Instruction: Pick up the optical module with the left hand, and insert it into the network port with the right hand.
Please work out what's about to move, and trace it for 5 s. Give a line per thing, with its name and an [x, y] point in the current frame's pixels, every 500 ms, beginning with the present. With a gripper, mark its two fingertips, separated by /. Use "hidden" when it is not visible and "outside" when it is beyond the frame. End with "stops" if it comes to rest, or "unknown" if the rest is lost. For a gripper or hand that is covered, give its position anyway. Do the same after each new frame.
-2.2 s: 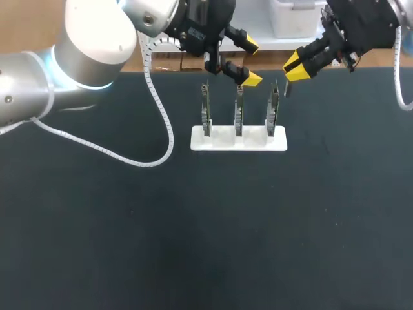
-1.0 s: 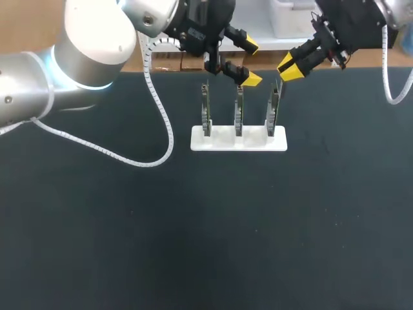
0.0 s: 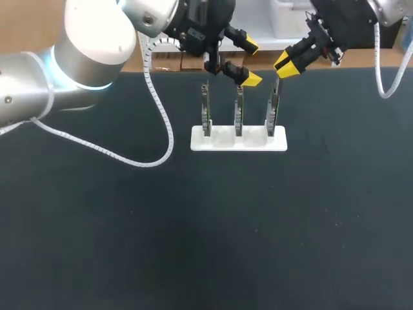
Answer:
small metal optical module: [279, 81] [278, 79] [278, 78] [277, 77] [277, 78] [276, 80] [276, 83] [277, 86] [277, 89] stops
robot's right gripper: [278, 73]/[276, 69] [277, 69]/[275, 65] [277, 69]/[275, 65] [274, 66]/[272, 62] [276, 68]/[274, 64] [276, 71]/[274, 68] [275, 73]/[274, 70] [276, 79]/[274, 75] [277, 80]/[275, 76] [276, 83]/[275, 79] [278, 85]/[273, 69]

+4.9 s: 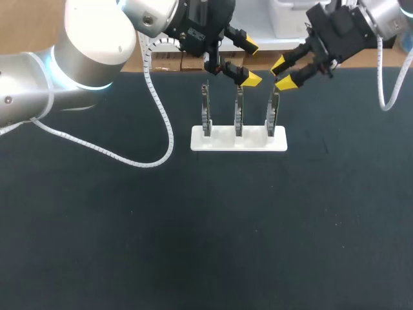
robot's right gripper: [278, 85]/[274, 73] [283, 83]/[274, 54] [281, 74]/[277, 62] [279, 73]/[279, 73] [276, 79]/[276, 79] [273, 82]/[273, 82] [273, 72]/[273, 72] [275, 79]/[275, 79] [274, 83]/[274, 82] [275, 85]/[275, 85] [273, 74]/[272, 73]

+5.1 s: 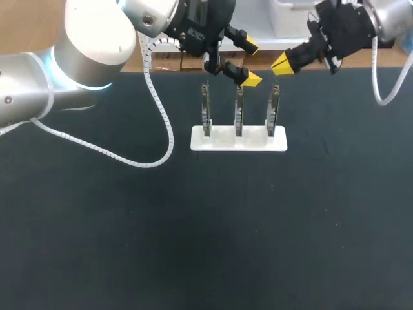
robot's right gripper: [273, 70]/[273, 69] [287, 65]/[286, 60] [296, 78]/[288, 51] [307, 82]/[298, 51] [325, 84]/[316, 52] [331, 87]/[321, 54] stops

